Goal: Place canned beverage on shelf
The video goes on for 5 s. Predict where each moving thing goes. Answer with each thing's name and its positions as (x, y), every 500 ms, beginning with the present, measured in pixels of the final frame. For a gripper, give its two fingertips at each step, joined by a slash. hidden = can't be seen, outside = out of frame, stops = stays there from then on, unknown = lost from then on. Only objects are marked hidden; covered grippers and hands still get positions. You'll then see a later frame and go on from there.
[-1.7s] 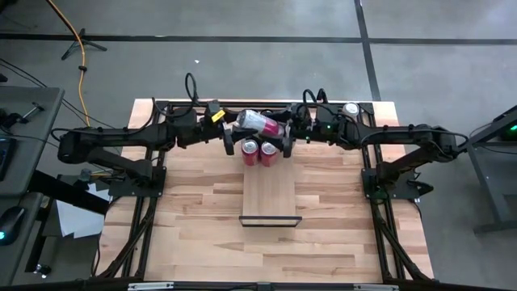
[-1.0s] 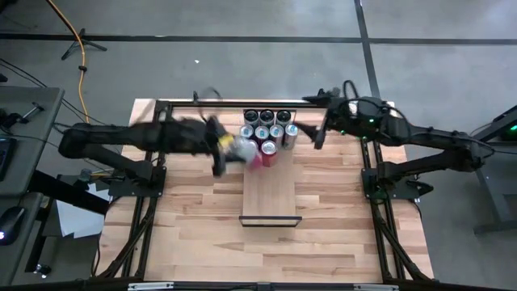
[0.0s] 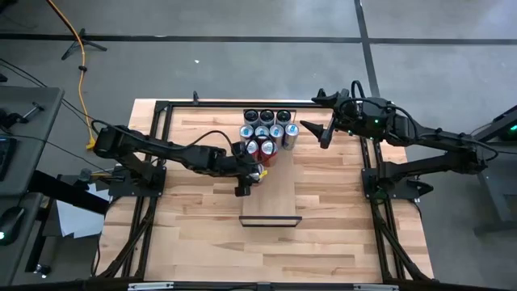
robot's left gripper: (255, 163)/(256, 177) (253, 156)/(256, 174) (244, 155)/(256, 165) (248, 161)/(262, 171) (246, 166)/(259, 175) (250, 163)/(255, 174) (255, 163)/(255, 174) (255, 163)/(255, 177) (255, 162)/(256, 178) (252, 144)/(254, 163) (230, 111)/(237, 125)
robot's right gripper: (301, 120)/(311, 100) (301, 120)/(311, 100) (301, 121)/(311, 101) (301, 123)/(311, 103) (302, 124)/(311, 104) (301, 124)/(311, 105) (292, 131)/(303, 115) (292, 131)/(303, 115) (292, 131)/(303, 115) (291, 129)/(302, 113) (290, 132)/(299, 116)

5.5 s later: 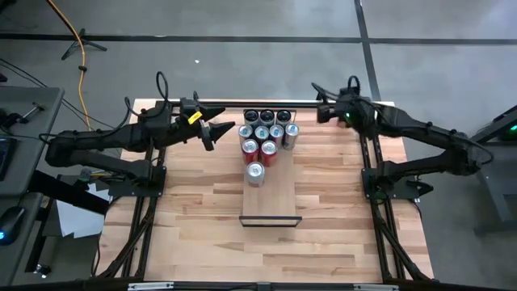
peach and silver can: (347, 116) (347, 116) (347, 116) (347, 116) (348, 111) (336, 119) (303, 157) (290, 172) (283, 174) (280, 176) (279, 178)
robot's right gripper: (318, 103)/(338, 99) (343, 104)/(362, 109) (343, 105)/(361, 112) (343, 109)/(360, 116) (341, 114)/(353, 116) (329, 110)/(340, 106) (301, 156)/(307, 145) (288, 173)/(293, 161) (284, 179)/(288, 167) (281, 182)/(284, 168) (281, 184)/(284, 168)

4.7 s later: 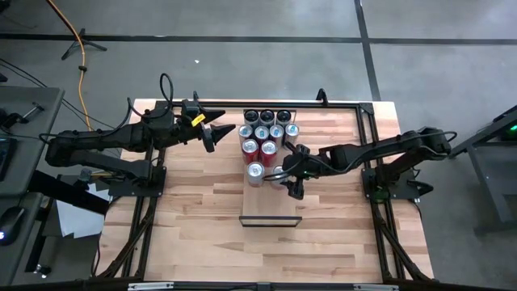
robot's right gripper: (281, 183)/(284, 167) (281, 184)/(284, 168) (281, 184)/(285, 168) (281, 185)/(285, 168) (290, 180)/(292, 159) (294, 183)/(281, 161) (287, 187)/(274, 168) (286, 184)/(275, 164) (288, 187)/(276, 167) (286, 188)/(275, 169) (282, 182)/(276, 168)

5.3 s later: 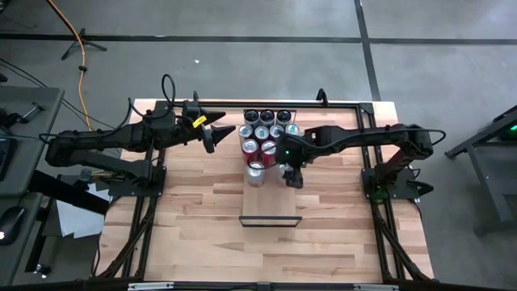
robot's right gripper: (283, 176)/(284, 162) (278, 173)/(285, 161) (275, 174)/(283, 160) (276, 174)/(283, 161) (276, 174)/(283, 161) (276, 175)/(283, 161) (274, 178)/(281, 159) (271, 167)/(275, 146) (281, 180)/(271, 159) (283, 180)/(270, 163) (284, 182)/(271, 166)

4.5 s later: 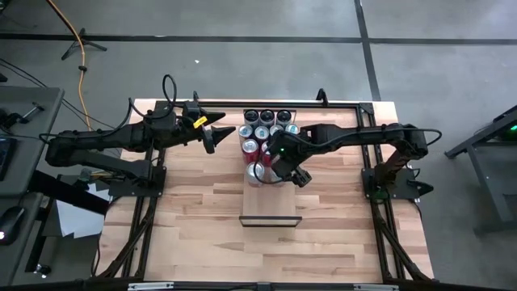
robot's right gripper: (283, 180)/(270, 163) (284, 182)/(271, 166) (284, 179)/(277, 166) (278, 175)/(284, 161) (276, 177)/(283, 162) (276, 179)/(282, 164) (276, 179)/(282, 163) (276, 181)/(282, 162) (276, 181)/(279, 160) (274, 169)/(273, 146) (271, 164)/(270, 141)

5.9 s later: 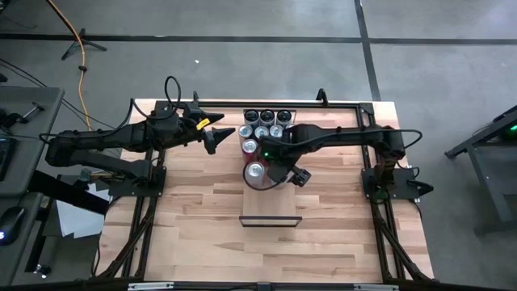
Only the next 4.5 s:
robot's right gripper: (287, 181)/(271, 167) (285, 181)/(271, 170) (281, 178)/(277, 162) (276, 179)/(279, 163) (274, 178)/(277, 162) (273, 178)/(276, 162) (272, 178)/(276, 162) (272, 178)/(276, 162) (272, 179)/(276, 160) (274, 179)/(276, 157)

